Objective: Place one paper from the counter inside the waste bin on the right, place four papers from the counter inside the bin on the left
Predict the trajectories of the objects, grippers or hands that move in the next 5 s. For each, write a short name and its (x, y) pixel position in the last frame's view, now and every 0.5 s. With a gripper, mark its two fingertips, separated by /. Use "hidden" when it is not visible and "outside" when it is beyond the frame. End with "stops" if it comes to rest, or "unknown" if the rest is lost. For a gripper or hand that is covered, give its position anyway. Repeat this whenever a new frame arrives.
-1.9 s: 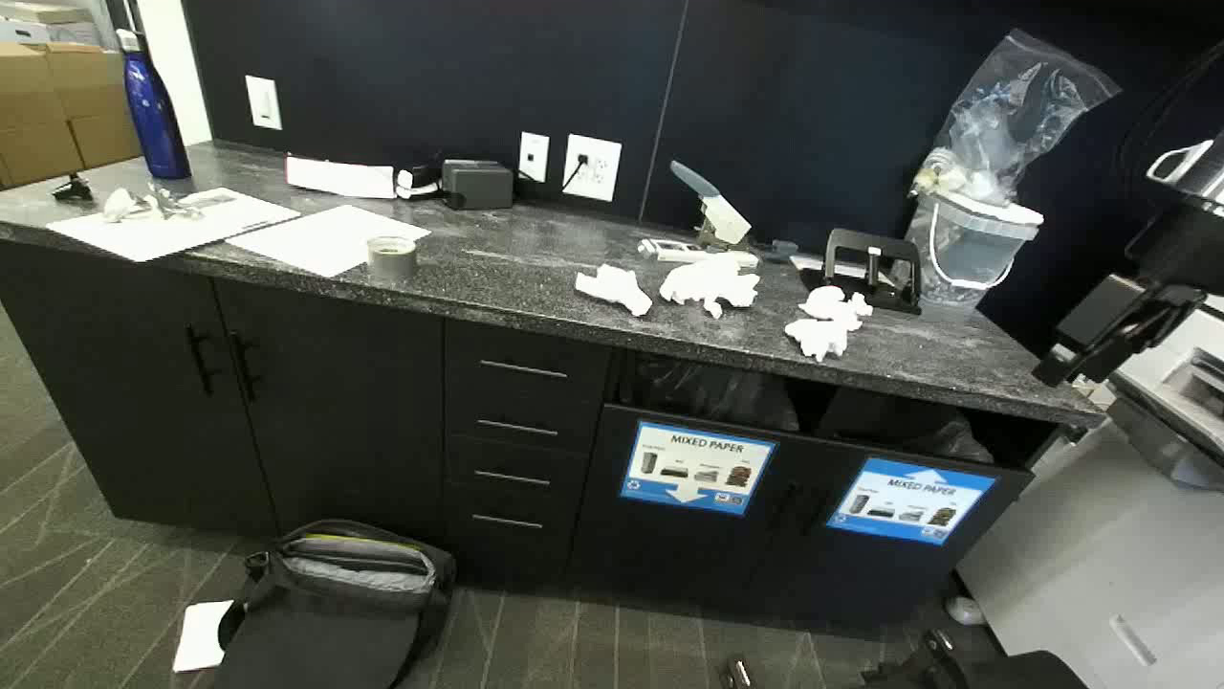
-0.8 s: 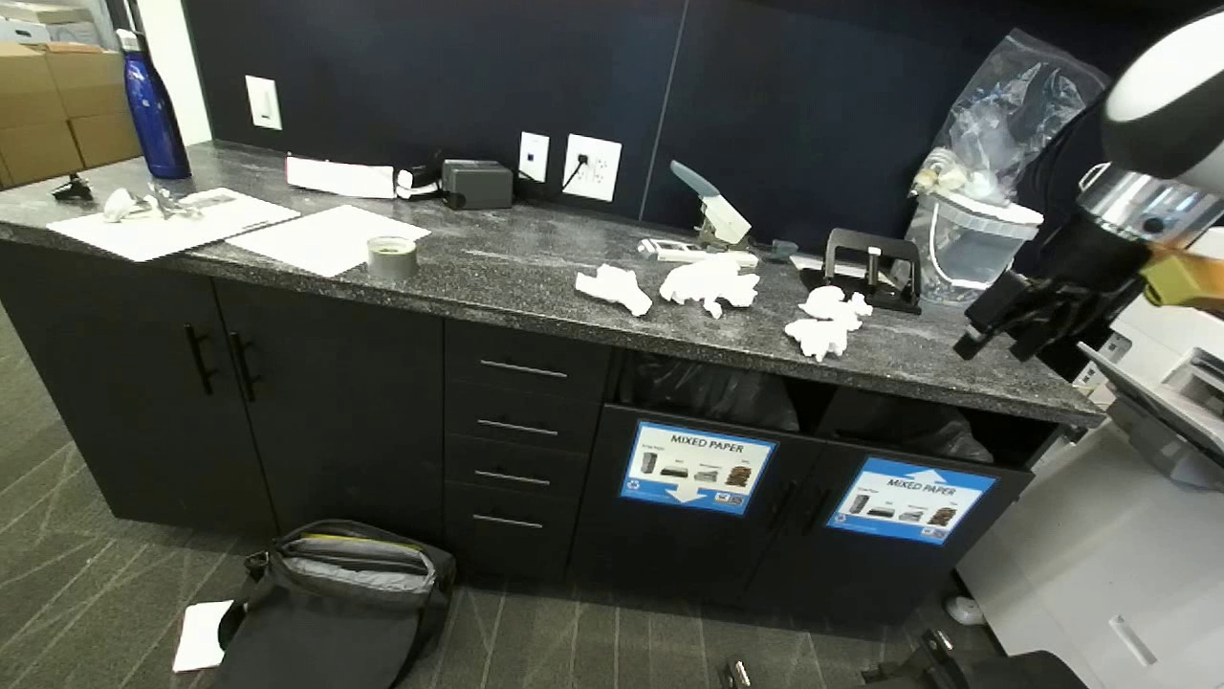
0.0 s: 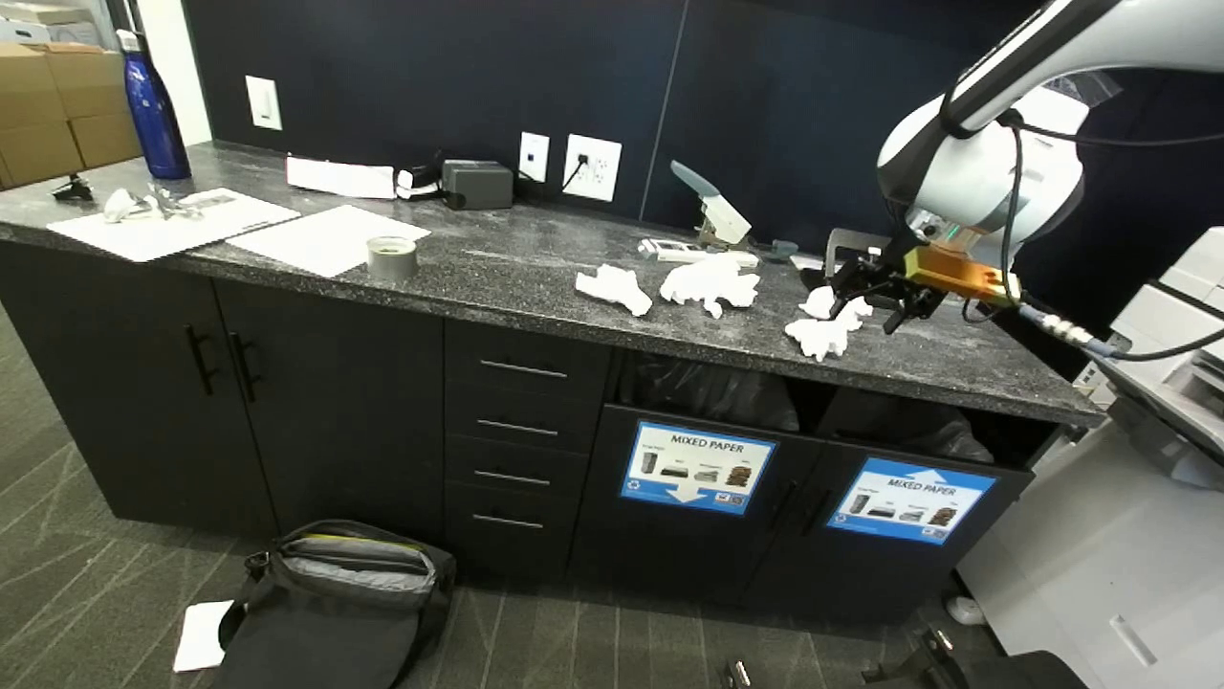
crumpled white paper: (820, 337) (820, 337) (820, 337) (820, 337) (822, 339) (835, 344) (849, 349) (872, 375) (901, 417) (931, 463) (931, 455)
gripper: (885, 329)/(834, 316) (885, 319)/(838, 309) (856, 324)/(813, 315) (850, 336)/(806, 327) (840, 344)/(804, 337) (836, 345)/(819, 342) (846, 354)/(838, 353) (868, 372)/(860, 372) (896, 431)/(888, 431) (926, 471)/(918, 472) (920, 472)/(913, 475)

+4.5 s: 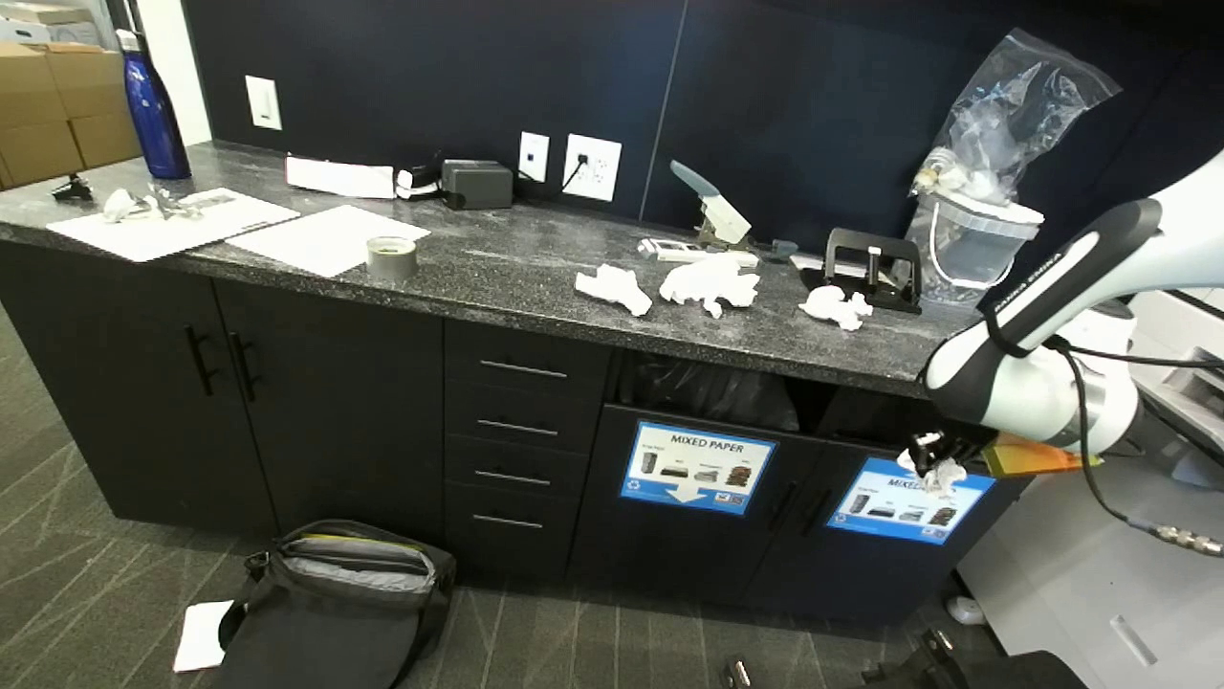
crumpled white paper: (931, 463) (931, 456) (931, 448) (930, 444) (926, 451) (931, 448) (932, 450) (933, 451) (921, 449) (916, 441) (915, 435)
gripper: (926, 470)/(917, 471) (920, 471)/(913, 474) (919, 454)/(913, 457) (925, 443)/(918, 444) (917, 457)/(911, 458) (930, 448)/(923, 447) (928, 448)/(922, 448) (936, 442)/(931, 443) (913, 449)/(908, 449) (911, 442)/(905, 442) (910, 433)/(904, 434)

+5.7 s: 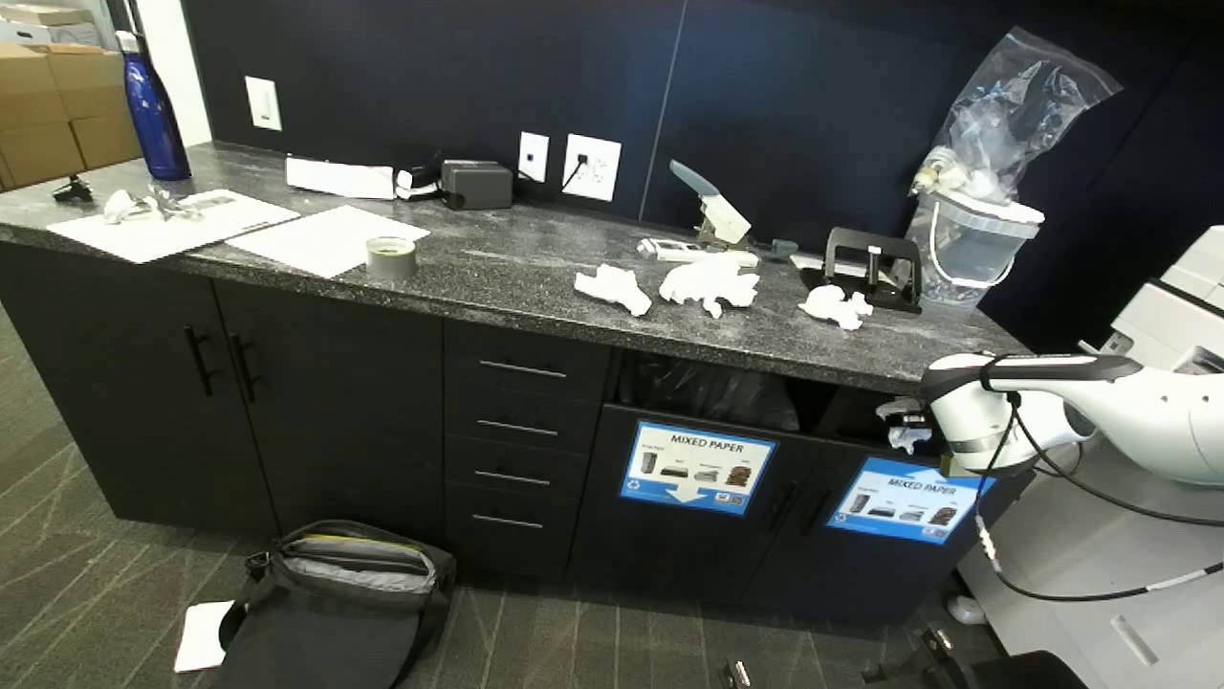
gripper: (909, 421)/(889, 421) (928, 415)/(889, 416) (924, 426)/(884, 430) (943, 437)/(901, 443) (931, 408)/(890, 416) (912, 336)/(871, 345) (883, 304)/(840, 312) (868, 294)/(827, 304) (865, 283)/(829, 298) (870, 284)/(844, 303) (860, 288)/(842, 310)

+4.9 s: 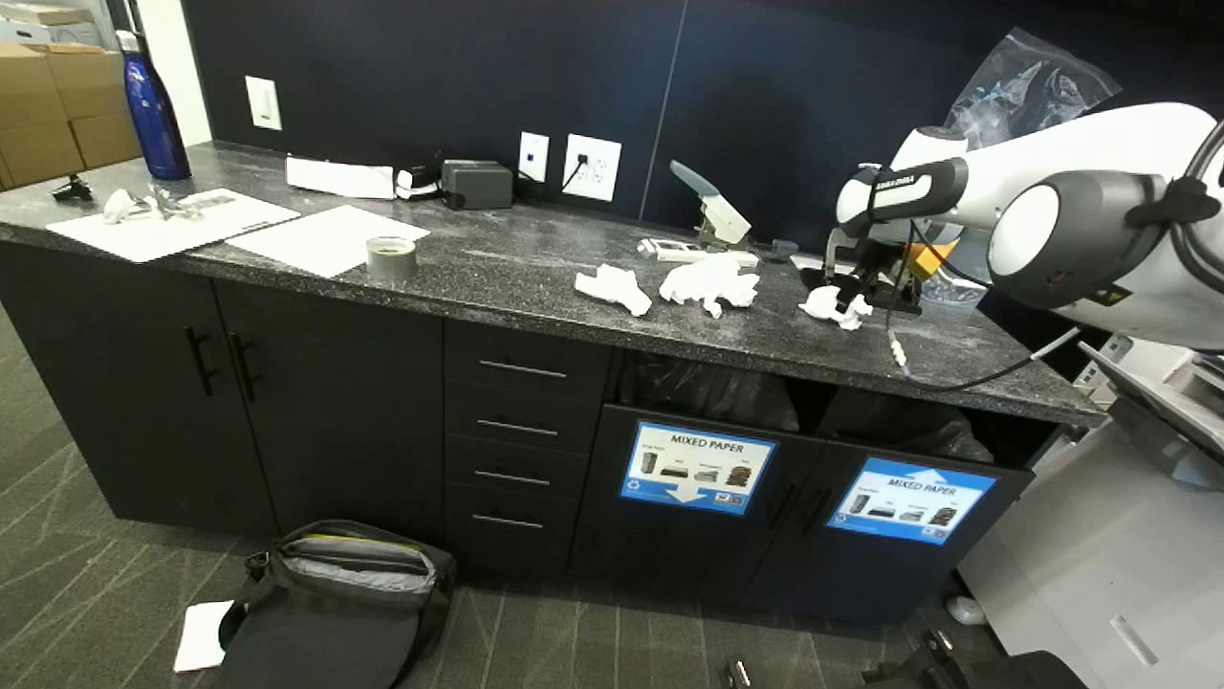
crumpled white paper: (836, 306) (836, 307) (838, 309) (844, 316) (846, 322) (849, 327) (849, 332) (841, 335) (830, 334) (818, 328) (809, 333)
gripper: (862, 289)/(843, 310) (850, 289)/(834, 314) (854, 303)/(840, 326) (854, 321)/(848, 329) (858, 336)/(857, 338) (860, 339)/(858, 341) (856, 344)/(854, 345) (848, 349)/(846, 350) (837, 345)/(834, 345) (822, 334)/(820, 335) (817, 345)/(816, 346)

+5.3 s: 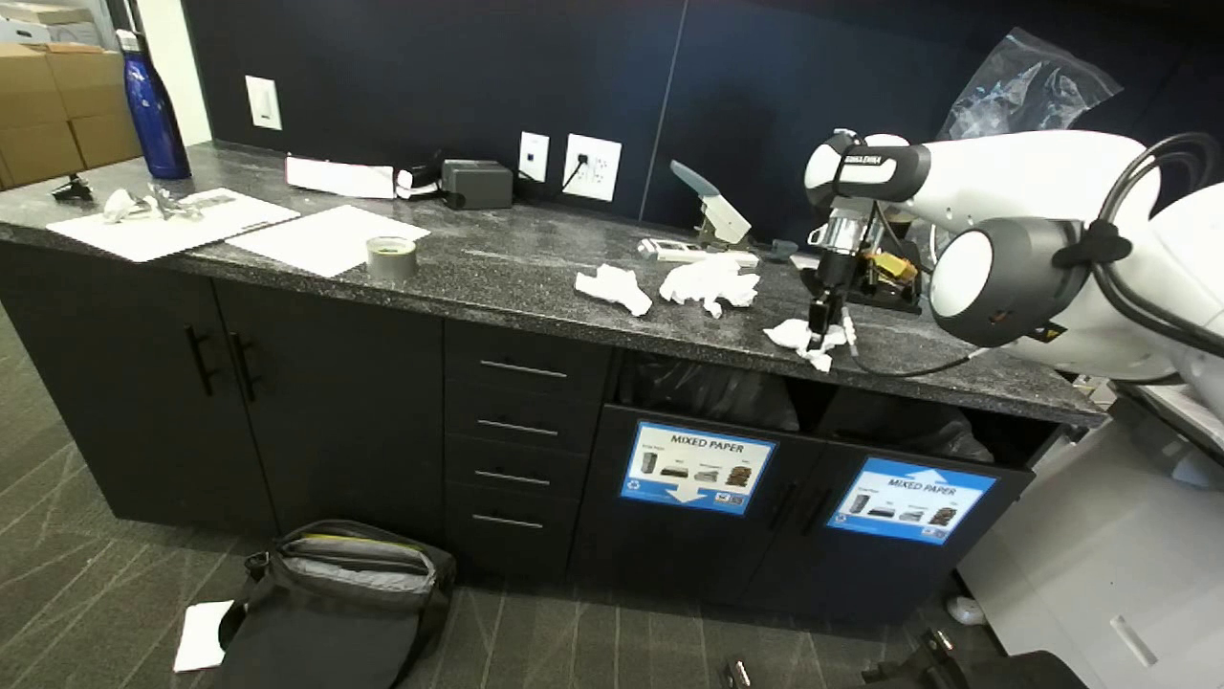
crumpled white paper: (805, 341) (804, 353) (802, 365) (803, 375) (809, 373) (815, 372) (841, 376) (864, 380) (890, 389) (920, 407) (937, 427)
gripper: (818, 354)/(816, 354) (824, 374)/(823, 373) (822, 390)/(822, 389) (821, 393)/(821, 392) (817, 390)/(816, 389) (827, 384)/(824, 383) (855, 390)/(851, 390) (879, 388)/(874, 388) (900, 391)/(895, 392) (940, 405)/(935, 406) (960, 415)/(954, 417)

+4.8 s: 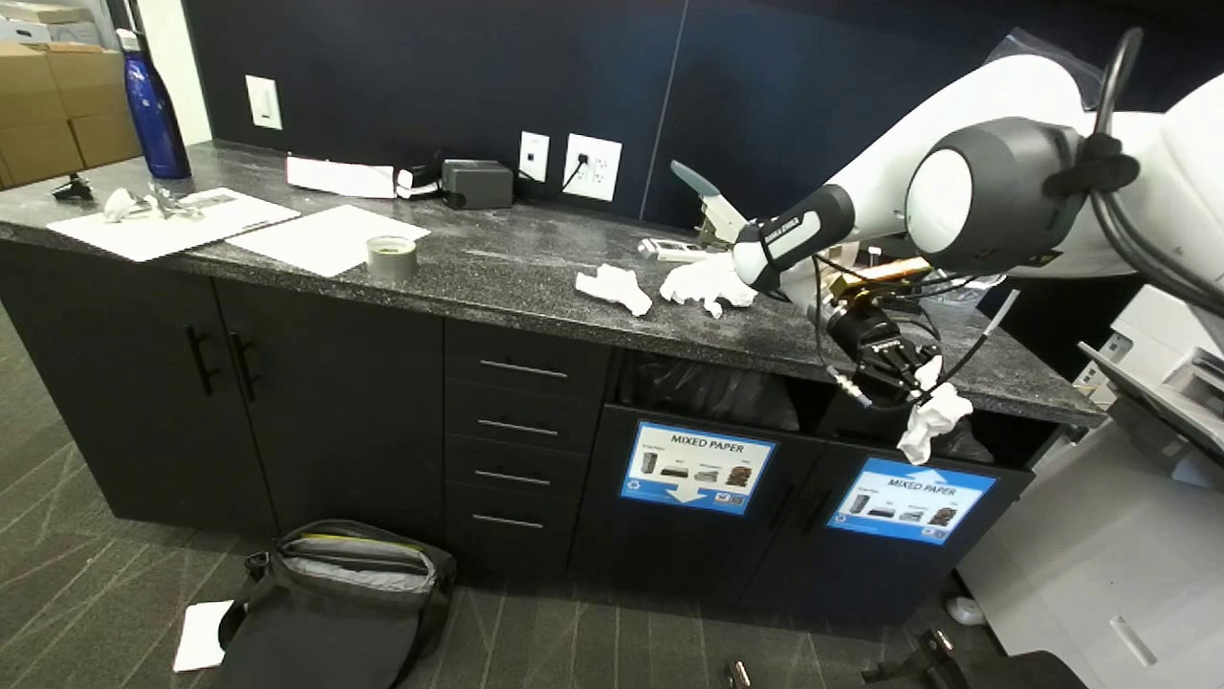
crumpled white paper: (933, 415) (943, 444) (935, 490) (903, 543) (870, 553) (815, 475) (777, 422) (753, 399) (740, 396) (728, 393) (721, 389)
gripper: (951, 410)/(945, 412) (980, 426)/(975, 429) (954, 493)/(949, 495) (924, 558)/(919, 561) (881, 567)/(876, 570) (819, 487)/(814, 488) (769, 436)/(764, 437) (740, 422)/(736, 423) (724, 409)/(720, 409) (715, 405)/(711, 405) (708, 395)/(704, 395)

